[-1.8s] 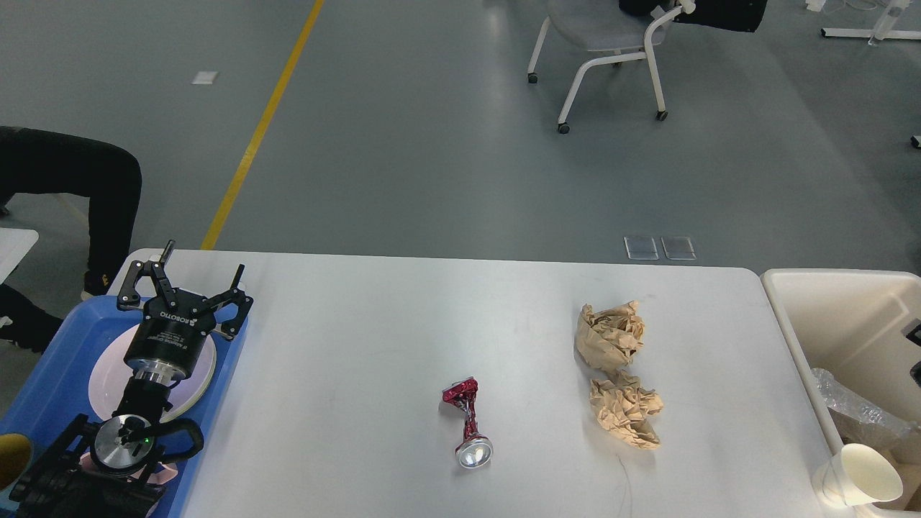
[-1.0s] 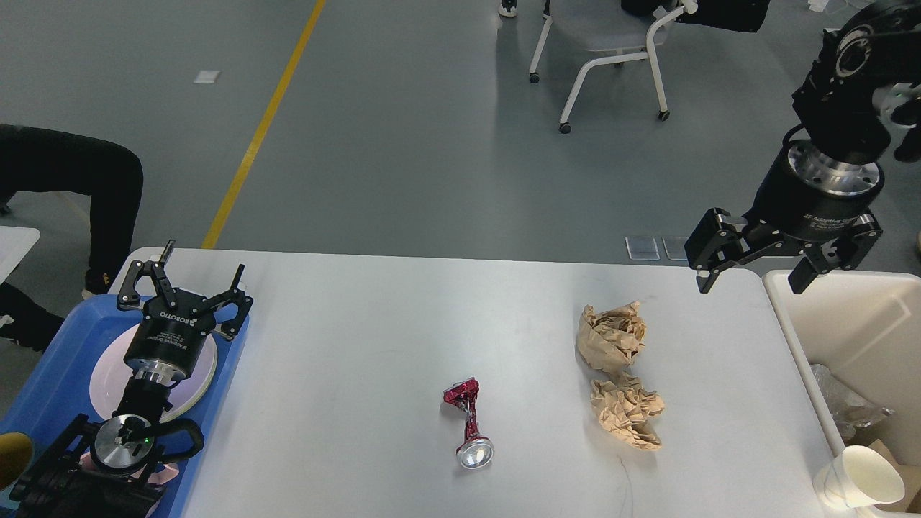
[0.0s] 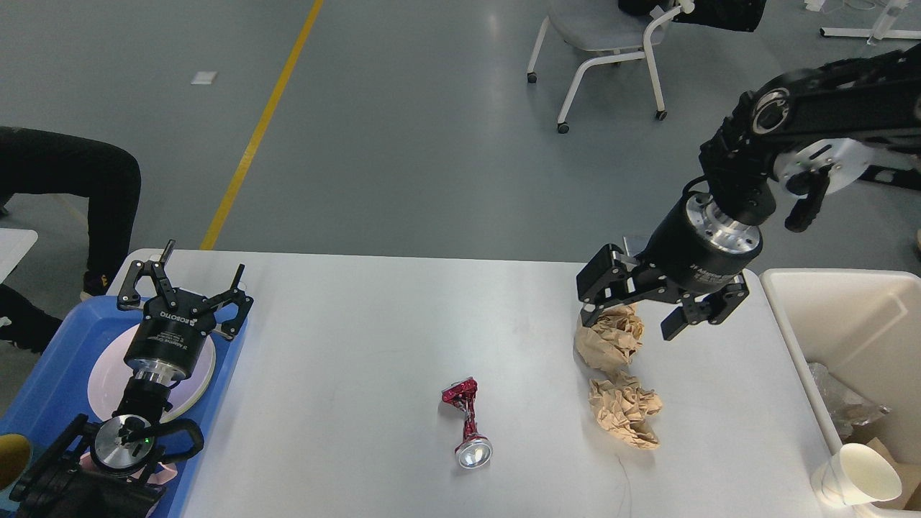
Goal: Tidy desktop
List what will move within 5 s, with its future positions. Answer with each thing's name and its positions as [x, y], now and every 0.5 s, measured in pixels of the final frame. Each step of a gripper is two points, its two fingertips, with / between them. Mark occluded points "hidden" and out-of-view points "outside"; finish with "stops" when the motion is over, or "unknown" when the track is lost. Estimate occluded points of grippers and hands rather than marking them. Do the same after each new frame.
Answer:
crushed red can: [468, 423] [468, 423] [468, 423] [468, 423] [468, 423] [467, 424] [455, 433] [470, 428] [522, 394] [602, 319] [679, 262]
robot's right gripper: [593, 322]/[667, 333] [489, 409]/[555, 414] [443, 419]/[503, 428] [450, 423]/[507, 435] [454, 433]/[510, 447] [466, 445]/[492, 452] [475, 448]/[482, 450] [483, 457]/[483, 457] [554, 415]/[554, 415] [625, 337]/[625, 337] [714, 282]/[714, 282]

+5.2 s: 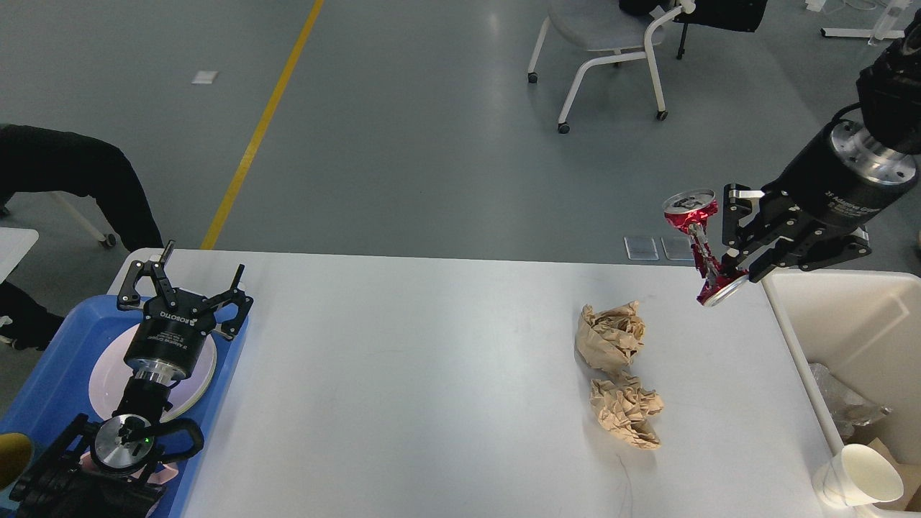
crushed red can: [704, 248] [827, 270] [792, 347] [787, 358] stops
robot's right gripper: [741, 273]/[741, 273] [877, 276]/[877, 276] outside outside outside [920, 362]/outside [919, 296]/outside [872, 250]/outside [824, 191]/outside [790, 197]/[887, 214] [813, 208]/[919, 226]

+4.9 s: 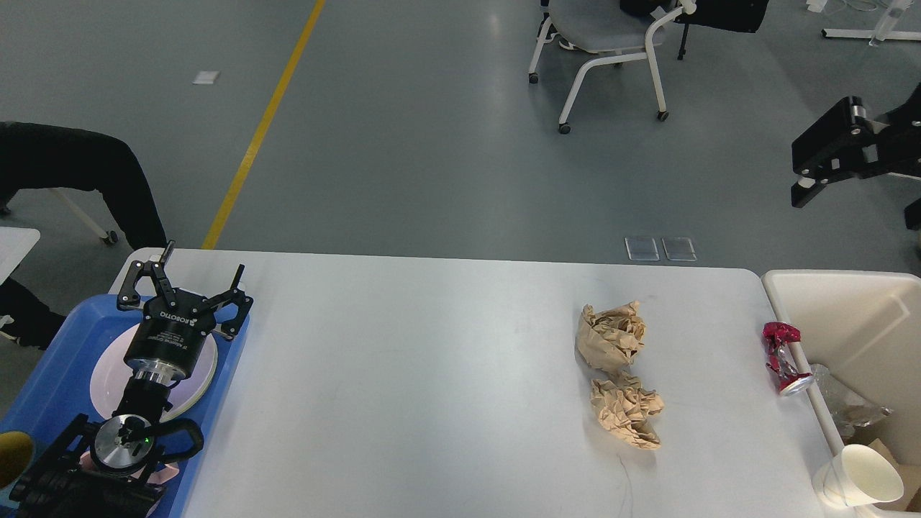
crushed red can: [787, 358] [787, 358] [787, 358] [787, 358] [787, 358] [787, 363] [787, 356] [863, 322] [912, 313] hidden [909, 381]
robot's right gripper: [802, 204]/[908, 222] [840, 288]/outside [800, 315]/[861, 359] [774, 348]/[815, 396] [784, 361]/[816, 398] [801, 389]/[801, 389] [797, 383]/[797, 383] [895, 343]/[895, 343] outside outside outside

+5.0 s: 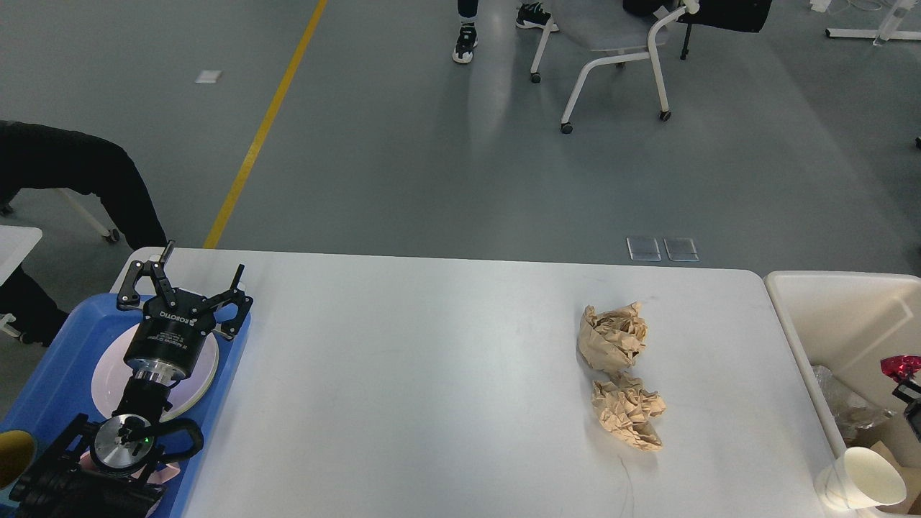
crushed red can: [909, 381] [882, 396] [858, 424] [850, 429] [849, 429] [849, 429] [849, 429] [849, 429] [849, 429] hidden hidden
robot's right gripper: outside [897, 422]/outside [890, 397]/outside [906, 341]/outside [806, 284]/[886, 300] [756, 251]/[851, 259] [761, 272]/[858, 282] [815, 328]/[913, 354] [829, 404]/[915, 439] [815, 434]/[890, 472] [803, 440]/[871, 477]

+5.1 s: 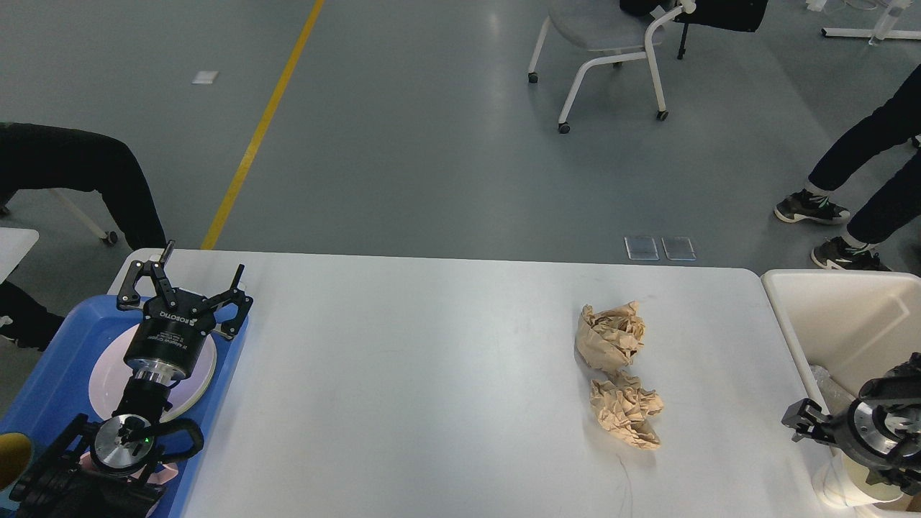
white paper cup: [858, 478] [857, 478] [852, 475] [861, 450] [903, 391] [918, 374] hidden hidden hidden hidden [873, 462]
robot's right gripper: [804, 440]/[871, 476] [821, 461]/[821, 461] [824, 470]/[824, 470] [835, 438]/[835, 438] [896, 375]/[896, 375] outside outside [894, 433]/[894, 433] [879, 455]/[879, 455] [852, 424]/[919, 458] [877, 328]/outside

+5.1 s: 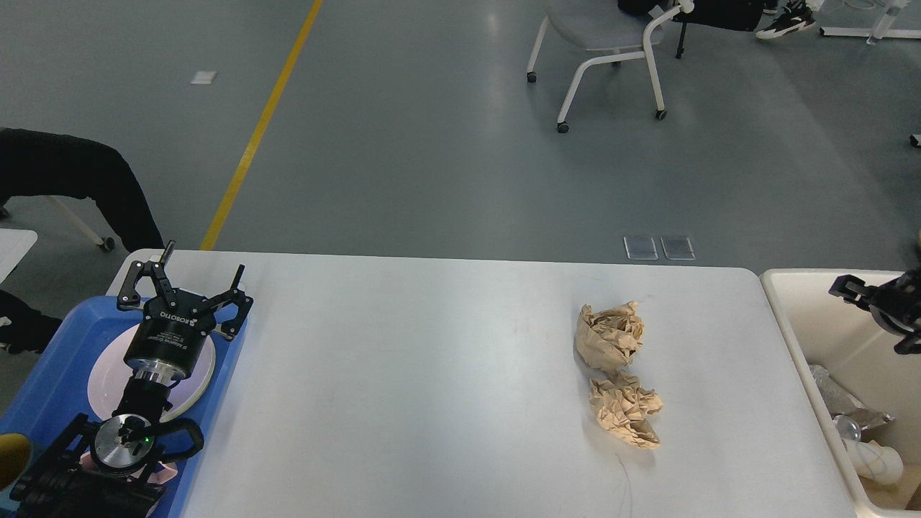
crumpled brown paper: [626, 411] [626, 411] [626, 411] [626, 411] [626, 411] [626, 411] [626, 415] [626, 424] [618, 437] [634, 430] [702, 367]
robot's right gripper: [857, 297]/outside [710, 247]/[786, 247] [691, 238]/[783, 232] [717, 229]/[819, 237] [686, 317]/[774, 330] [626, 377]/[692, 398] [604, 387]/[660, 413] [601, 409]/[649, 432] [615, 430]/[615, 430] [626, 430]/[626, 430] [707, 337]/[707, 337]

